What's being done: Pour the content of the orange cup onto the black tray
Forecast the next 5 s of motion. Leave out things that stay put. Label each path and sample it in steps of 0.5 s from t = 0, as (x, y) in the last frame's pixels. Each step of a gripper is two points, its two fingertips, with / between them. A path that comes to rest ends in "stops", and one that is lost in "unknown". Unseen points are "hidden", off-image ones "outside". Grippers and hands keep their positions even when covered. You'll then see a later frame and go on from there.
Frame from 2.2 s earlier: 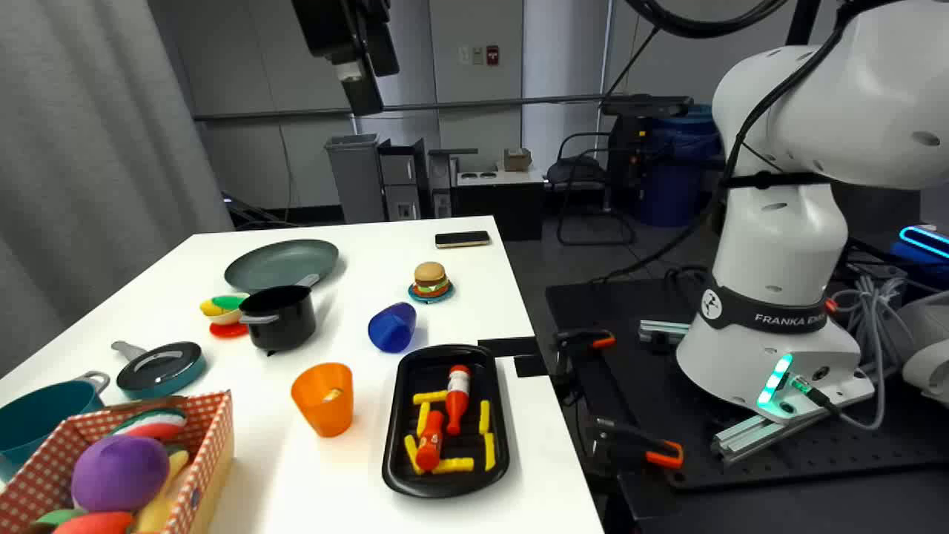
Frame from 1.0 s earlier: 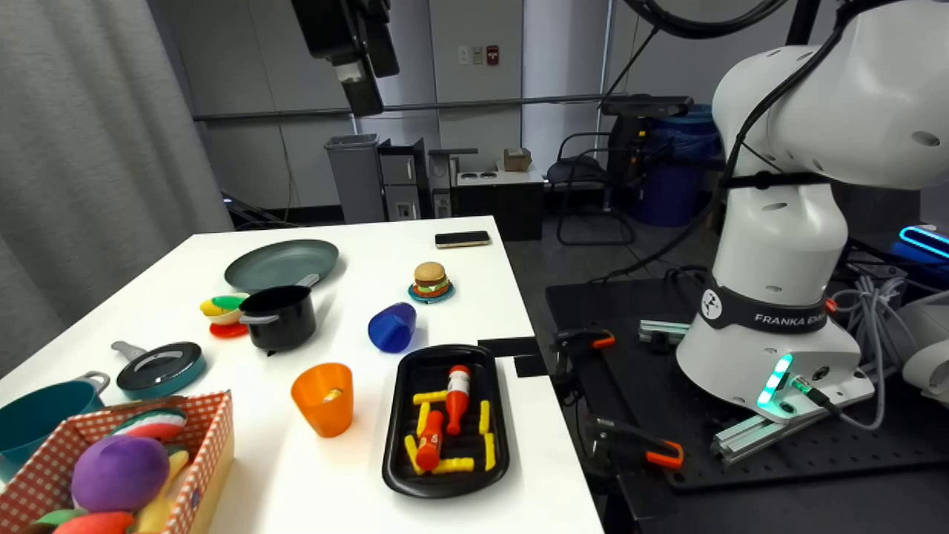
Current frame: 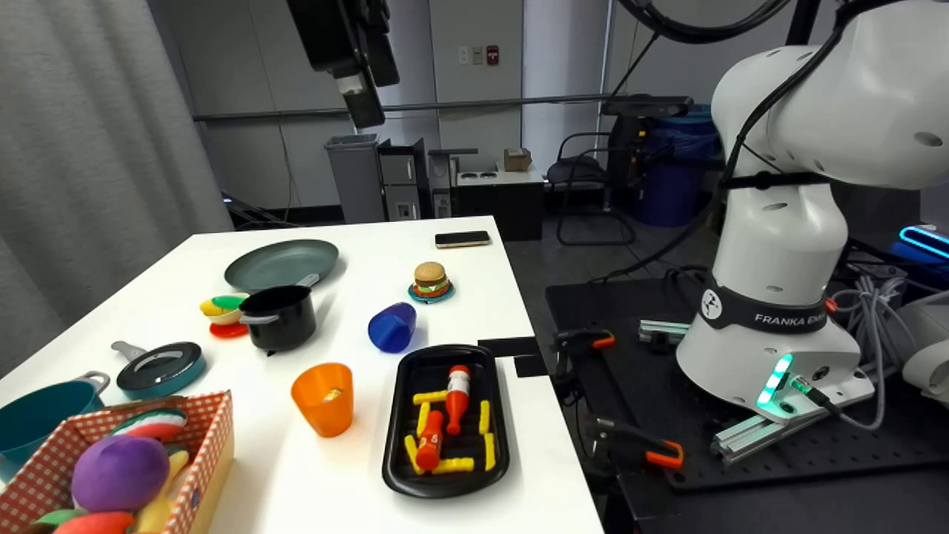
gripper: (386, 83)/(369, 121) (360, 142)/(341, 189) (341, 215)/(315, 267) (327, 270)/(294, 327) (323, 287)/(290, 345) (324, 286)/(292, 344) (329, 296)/(298, 354) (326, 314)/(293, 368) (329, 326)/(295, 378) (336, 336)/(304, 389) (327, 347)/(294, 403)

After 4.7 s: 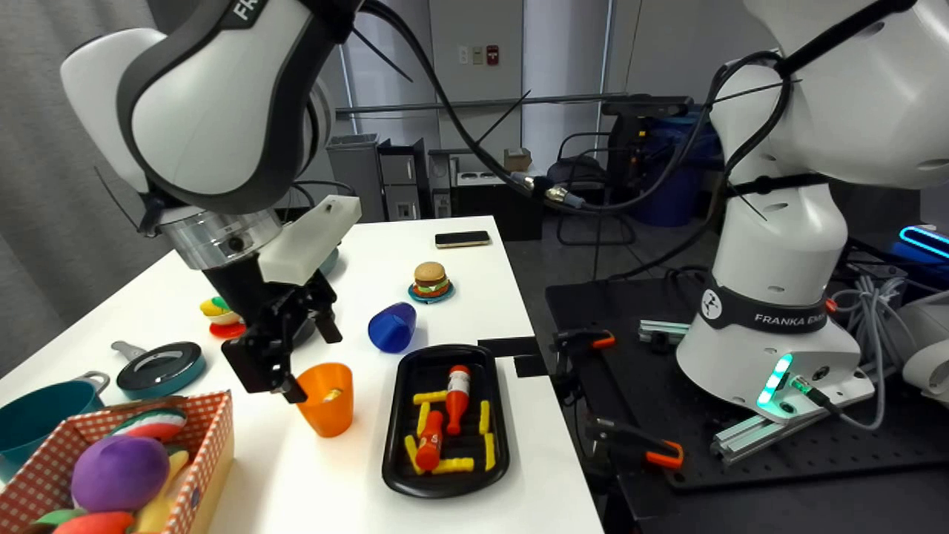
orange cup: (323, 398) (323, 398) (323, 398) (323, 398) (322, 402) (319, 418) (313, 419) (317, 405) (351, 388) (381, 387) (396, 406)
small yellow toy can: (332, 400) (332, 400) (332, 400) (332, 400) (331, 405) (326, 419) (320, 419) (322, 404) (356, 387) (380, 384) hidden
gripper: (334, 341)/(302, 395) (322, 354)/(289, 411) (318, 375)/(285, 435) (319, 391)/(287, 452) (319, 411)/(296, 458) (311, 436)/(306, 446) (303, 440)/(301, 443) (302, 417)/(300, 421) (343, 401)/(342, 405) (370, 397)/(369, 400) (383, 413)/(381, 417)

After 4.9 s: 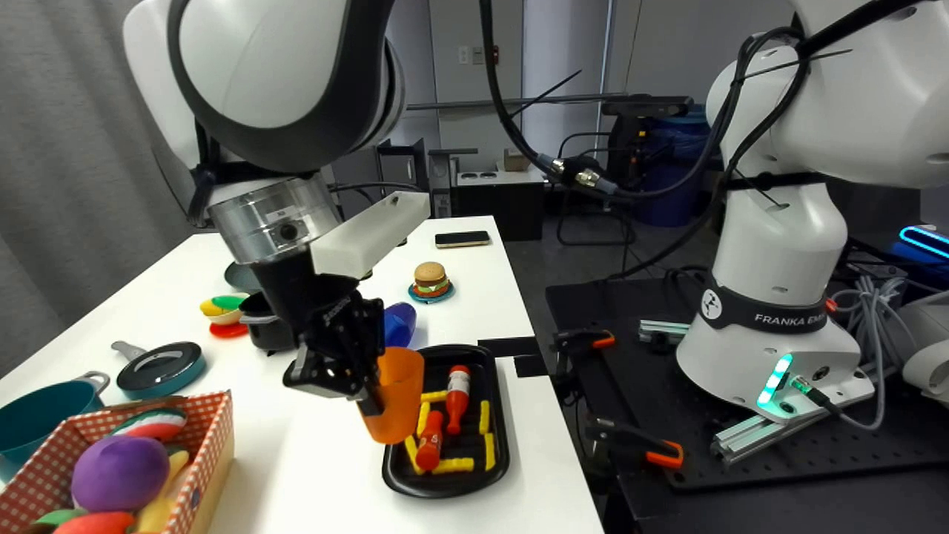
orange cup: (393, 395) (403, 434) (380, 440) (365, 424) (369, 413) (373, 403) (364, 378) (353, 352) (352, 343) (348, 329) (326, 278)
gripper: (379, 405)/(376, 408) (388, 438)/(386, 441) (369, 433)/(366, 435) (358, 406)/(355, 406) (373, 381)/(371, 379) (383, 374)/(382, 371) (376, 354)/(376, 350) (370, 321)/(370, 316) (375, 312)/(376, 307) (371, 306)/(372, 302) (351, 242)/(352, 236)

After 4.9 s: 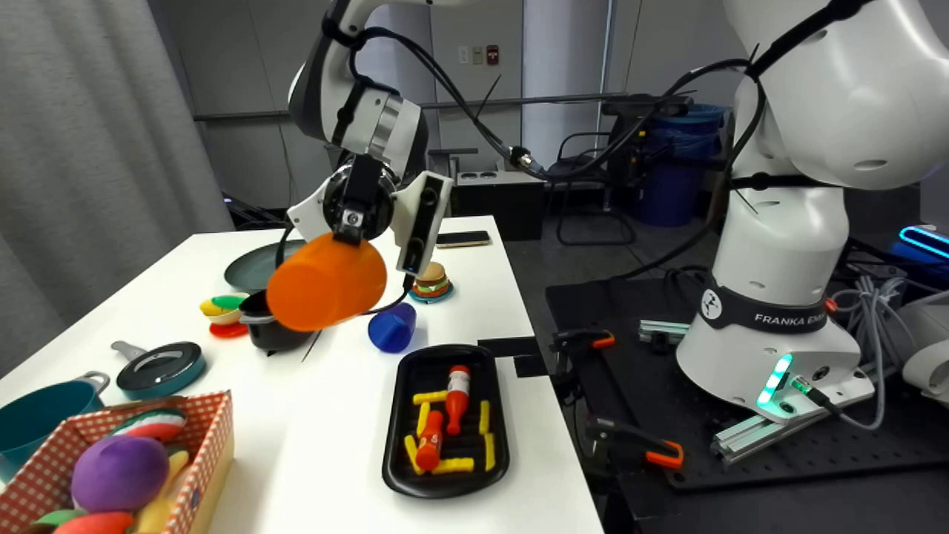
orange cup: (326, 280) (325, 265) (327, 265) (316, 237) (299, 200) (272, 144) (257, 130) (258, 165) (260, 202) (265, 242) (273, 275)
small yellow toy can: hidden hidden hidden hidden hidden (304, 398) (321, 387) (353, 368) (372, 356) stops
gripper: (354, 252)/(355, 247) (351, 228)/(352, 222) (360, 240)/(361, 234) (349, 204)/(351, 198) (342, 182)/(344, 176) (314, 122)/(317, 116) (311, 97)/(315, 92) (314, 130)/(317, 125) (289, 179)/(291, 173) (276, 217)/(276, 211) (295, 251)/(295, 247)

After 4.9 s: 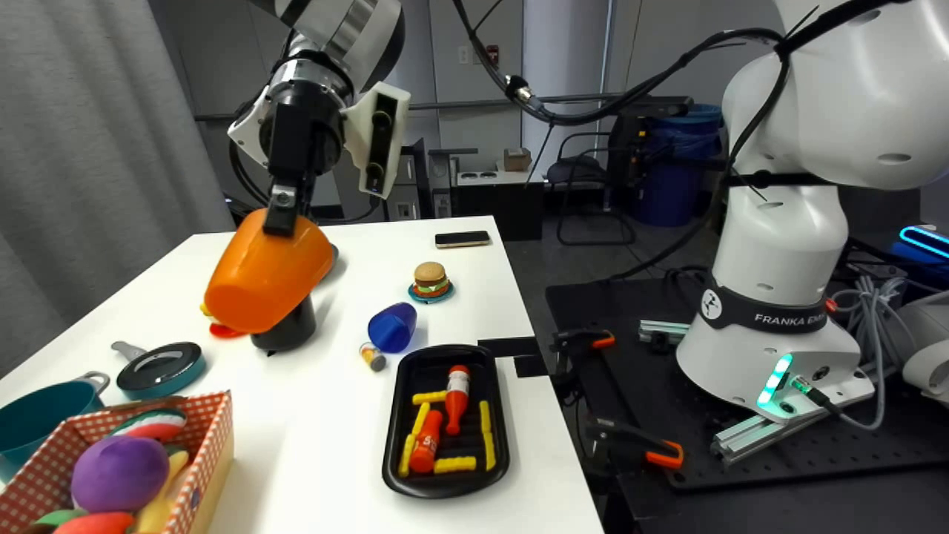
orange cup: (268, 271) (284, 283) (300, 295) (310, 306) (308, 316) (307, 326) (303, 346) (296, 365) (291, 382) (292, 393) (293, 402)
gripper: (288, 244)/(287, 239) (314, 265)/(314, 263) (317, 290)/(317, 291) (318, 298)/(318, 300) (316, 304)/(316, 307) (307, 331)/(306, 334) (304, 356)/(303, 359) (288, 375)/(287, 378) (287, 397)/(286, 400) (289, 409)/(288, 413) (287, 414)/(286, 417)

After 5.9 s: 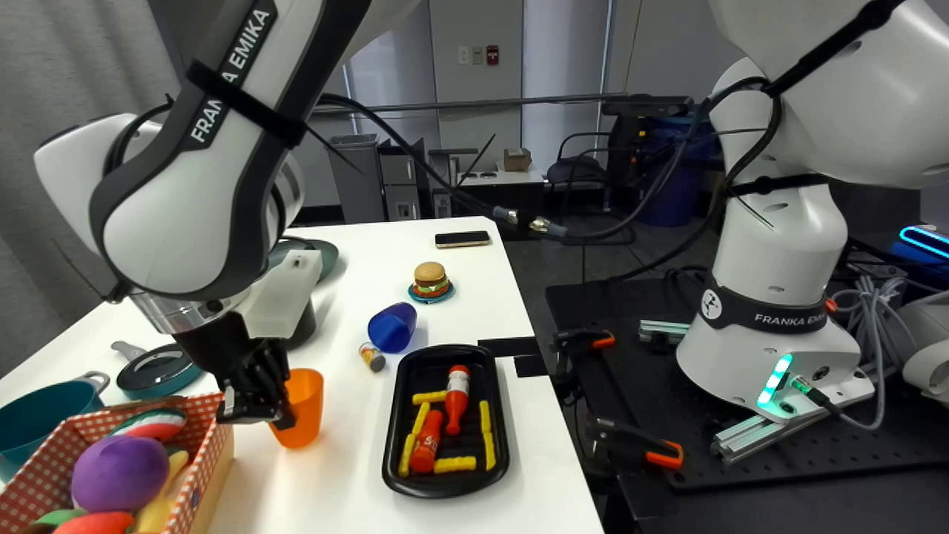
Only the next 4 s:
gripper: (291, 419)/(290, 422) (296, 417)/(292, 430) (299, 398)/(284, 445) (297, 387)/(275, 443) (284, 354)/(257, 406) (303, 321)/(277, 368) (341, 290)/(317, 333) (378, 278)/(355, 318) (403, 274)/(383, 315)

